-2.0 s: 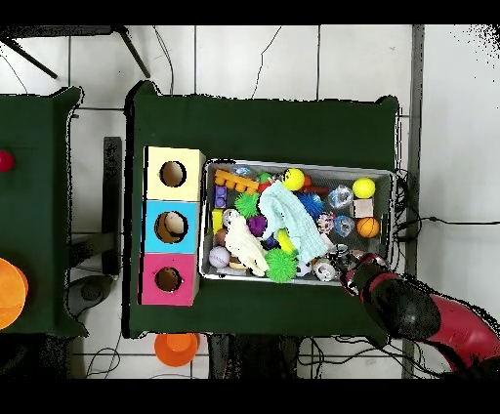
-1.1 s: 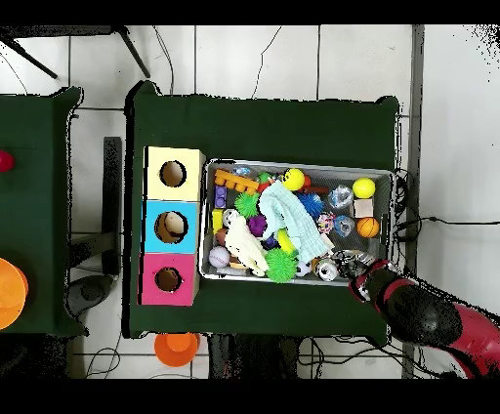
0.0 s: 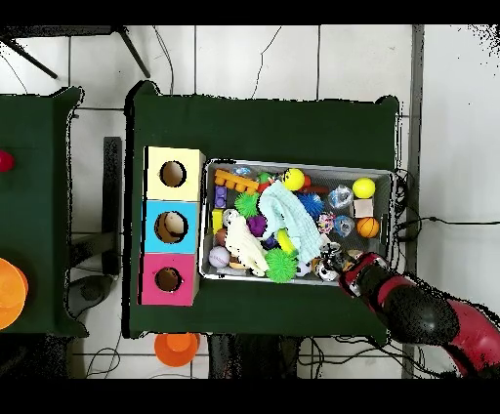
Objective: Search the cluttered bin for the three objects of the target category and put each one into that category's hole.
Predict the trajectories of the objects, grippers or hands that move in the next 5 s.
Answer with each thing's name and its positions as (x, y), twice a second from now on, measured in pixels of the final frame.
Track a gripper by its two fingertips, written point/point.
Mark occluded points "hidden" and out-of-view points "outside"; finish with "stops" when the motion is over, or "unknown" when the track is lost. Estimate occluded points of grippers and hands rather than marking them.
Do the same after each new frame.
red soda can: (333, 252) (351, 243) (354, 244) (354, 244) (353, 244) (353, 244) (353, 244) (352, 244) (352, 244) (351, 244) (348, 245)
robot gripper: (323, 260)/(337, 246) (330, 262)/(345, 249) (330, 266)/(346, 255) (339, 265)/(356, 256) (351, 257)/(368, 249) (362, 249)/(379, 244) (364, 240)/(382, 234) (364, 233)/(381, 227) (359, 228)/(377, 223) (354, 226)/(372, 222) (352, 229)/(370, 225)

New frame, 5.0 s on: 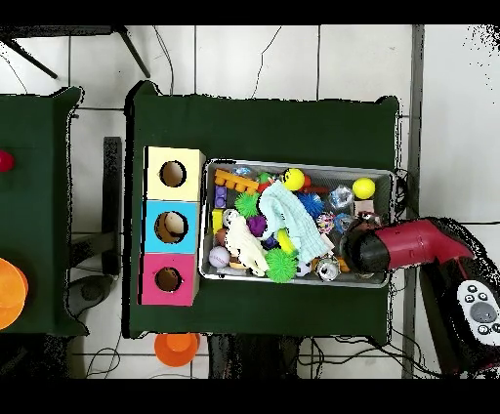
robot gripper: (352, 229)/(370, 225) (358, 232)/(376, 229) (379, 245)/(397, 242) (392, 263)/(409, 258) (390, 268)/(408, 263) (388, 254)/(406, 249) (390, 252)/(407, 247) (381, 259)/(398, 252) (363, 257)/(379, 246) (345, 260)/(362, 249) (337, 258)/(355, 247)

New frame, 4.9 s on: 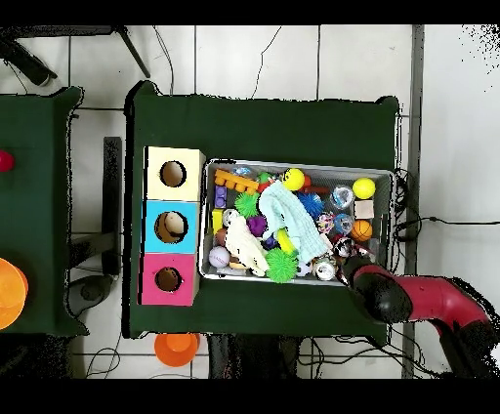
robot gripper: (337, 258)/(355, 247) (336, 255)/(353, 244) (344, 253)/(360, 242) (364, 250)/(380, 238) (355, 247)/(371, 235) (339, 249)/(356, 239) (333, 251)/(350, 242) (335, 255)/(352, 247) (341, 260)/(359, 253) (347, 265)/(365, 258) (348, 265)/(366, 259)

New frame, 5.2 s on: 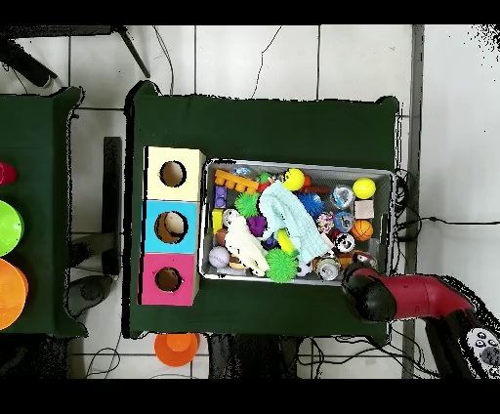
robot gripper: (348, 265)/(366, 259) (349, 266)/(367, 260) (349, 266)/(367, 261) (348, 266)/(366, 262) (351, 266)/(367, 261) (353, 266)/(368, 260) (357, 266)/(370, 258) (358, 266)/(371, 258) (360, 266)/(373, 258) (364, 265)/(377, 258) (370, 264)/(383, 257)

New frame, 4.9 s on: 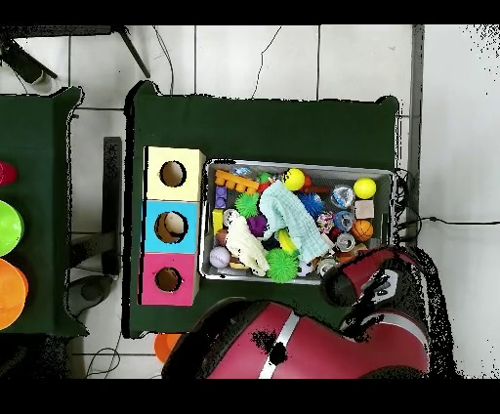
red soda can: (343, 241) (343, 241) (343, 241) (343, 241) (342, 240) (342, 239) (341, 232) (337, 224) (336, 223) (338, 222) (341, 221)
plastic bottle with blue label: (344, 221) (344, 221) (344, 221) (344, 221) (344, 220) (344, 220) (343, 213) (345, 208) stops
pink patterned can: (326, 223) (326, 223) (326, 223) (326, 223) (326, 223) (325, 222) (324, 218) (323, 214) stops
orange toy brick: (332, 262) (332, 262) (332, 262) (332, 262) (332, 260) (327, 255) (321, 250) (316, 249) (315, 249) (312, 246) (310, 245)
robot gripper: (370, 265)/(383, 257) (370, 262)/(385, 256) (367, 259)/(383, 254) (365, 259)/(382, 253) (359, 259)/(375, 250) (345, 253)/(360, 243) (337, 246)/(354, 236) (332, 242)/(348, 233) (330, 242)/(346, 232) (326, 240)/(343, 230) (325, 238)/(341, 228)

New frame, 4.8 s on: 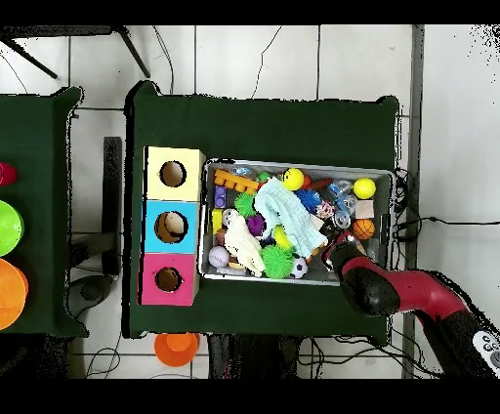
robot gripper: (324, 237)/(341, 227) (326, 239)/(342, 230) (328, 242)/(344, 233) (330, 245)/(346, 238) (331, 248)/(347, 241) (334, 251)/(350, 244) (341, 260)/(358, 253) (350, 269)/(368, 262) (363, 271)/(379, 265) stops

